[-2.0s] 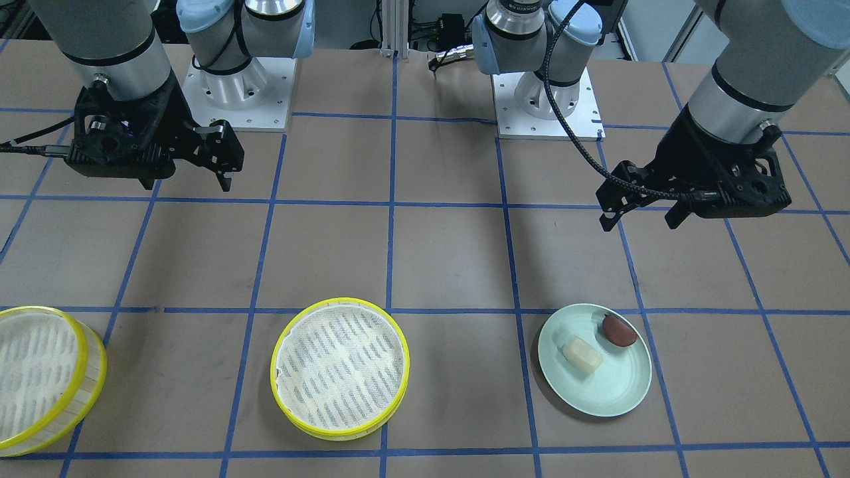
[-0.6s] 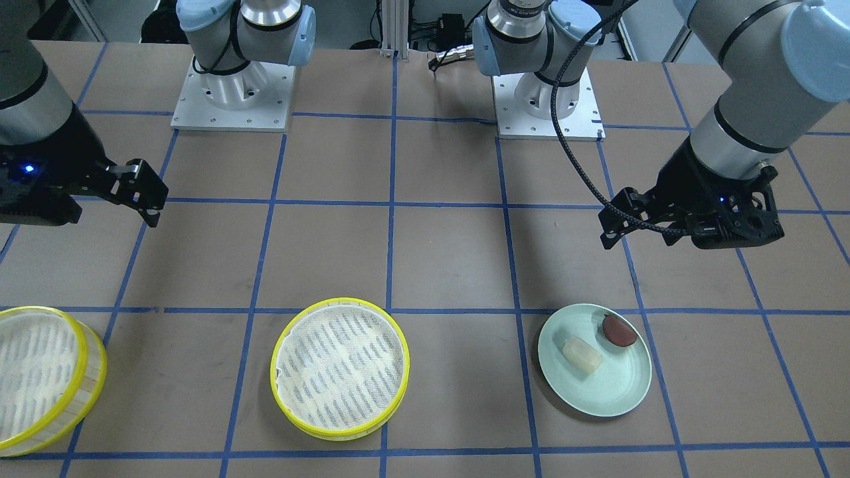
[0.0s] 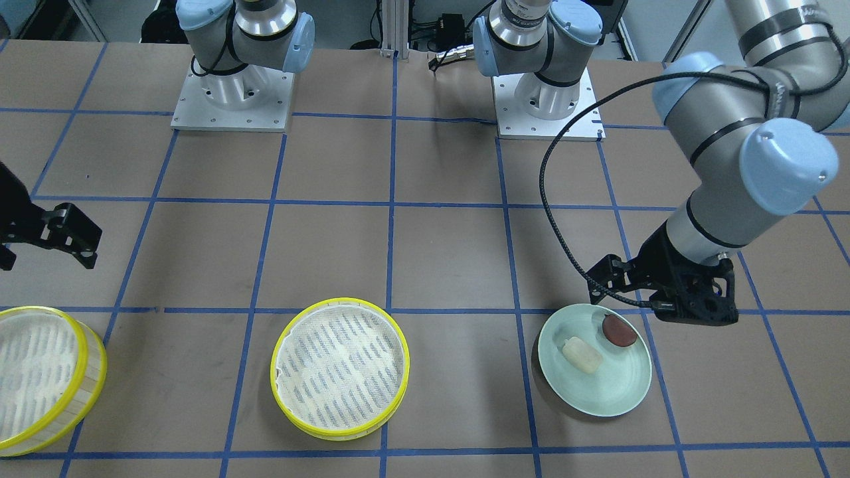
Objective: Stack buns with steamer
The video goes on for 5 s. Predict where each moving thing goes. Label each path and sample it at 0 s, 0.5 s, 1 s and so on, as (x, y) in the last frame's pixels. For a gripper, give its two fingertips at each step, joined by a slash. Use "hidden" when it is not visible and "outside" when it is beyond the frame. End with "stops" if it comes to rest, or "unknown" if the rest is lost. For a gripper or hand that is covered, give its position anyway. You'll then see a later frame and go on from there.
white bun: (582, 355) (582, 355) (585, 357) (596, 366) (550, 375) (484, 381) (427, 383) (370, 385) (339, 386) (339, 386) hidden
yellow-rimmed steamer tray: (29, 380) (29, 380) (29, 380) (29, 380) (29, 380) (28, 376) (25, 370) (23, 363) (35, 360) (68, 361) (155, 361)
robot's left gripper: (648, 304)/(593, 299) (618, 341)/(573, 331) (604, 354)/(569, 346) (595, 355)/(589, 355) (563, 366)/(559, 368) (442, 362)/(439, 363) (370, 337)/(366, 338) (365, 337)/(351, 340) (418, 347)/(367, 354) (555, 333)/(503, 336) (651, 298)/(599, 299)
robot's right gripper: (90, 262)/(15, 263) outside outside outside outside outside outside outside outside outside (88, 358)/(81, 358)

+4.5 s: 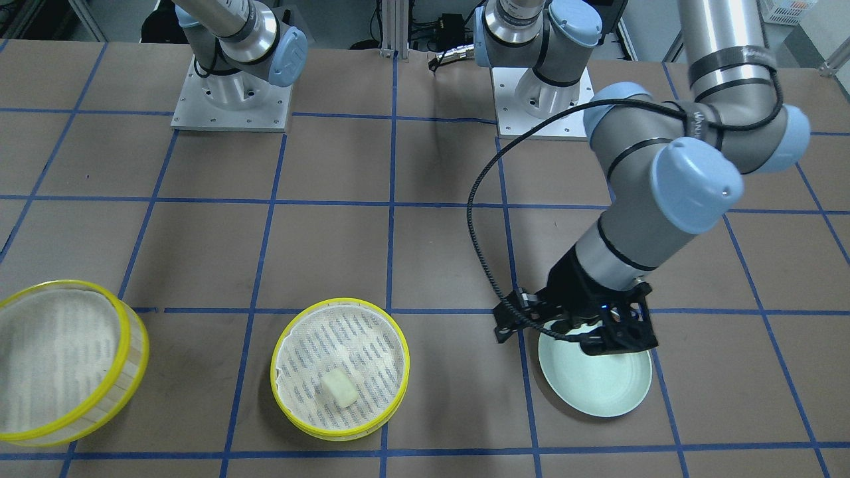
brown bun: hidden hidden hidden (619, 331) (619, 331) (621, 333) (634, 334) (654, 332) (661, 325) (626, 324) (587, 324)
yellow-rimmed steamer tray: (62, 361) (150, 361) (238, 361) (326, 361) (335, 358) (339, 355) (340, 354) (336, 355) stops
robot's left gripper: (546, 335)/(495, 339) (651, 299)/(598, 300) (647, 299)/(598, 299) (639, 321)/(593, 322) (632, 328)/(593, 328) (623, 329)/(613, 330) (633, 333)/(627, 333) (654, 330)/(649, 331) (660, 323)/(655, 324) (639, 319)/(634, 320) (588, 318)/(583, 320)
robot's right gripper: outside (80, 359)/(74, 359) (208, 343)/(203, 343) (267, 342)/(261, 340) (273, 339)/(267, 338) (278, 334)/(273, 333) (279, 333)/(274, 332) (275, 336)/(269, 335) stops

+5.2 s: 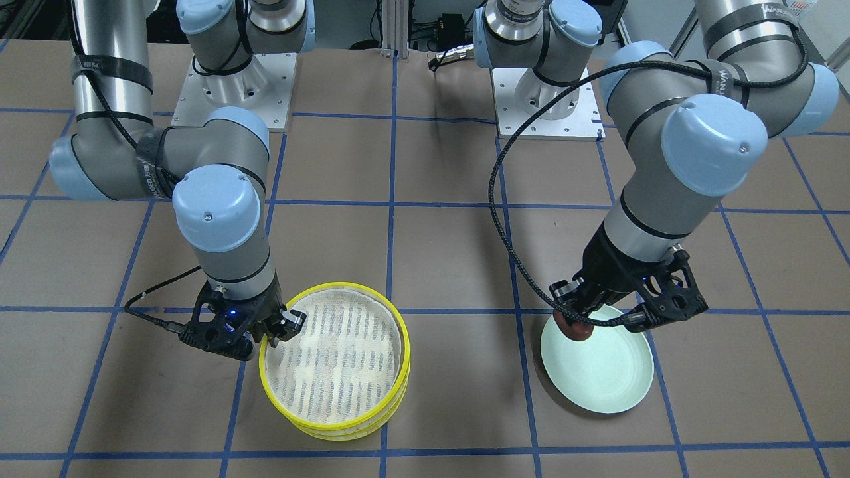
brown bun: (574, 324) (502, 333) (435, 343) (374, 351) (348, 350) (340, 344) (334, 315) (336, 307) stops
robot's left gripper: (575, 319)/(570, 320) (517, 332)/(512, 334) (430, 336)/(426, 339) (375, 344)/(367, 348) (380, 332)/(335, 353) (381, 330)/(333, 351) (432, 333)/(378, 345) (542, 291)/(486, 297) (632, 232)/(572, 238) (660, 181)/(596, 188) (646, 176)/(583, 179)
robot's right gripper: (277, 338)/(263, 335) (279, 331)/(233, 319) (250, 224)/(186, 214) (255, 150)/(188, 152) stops

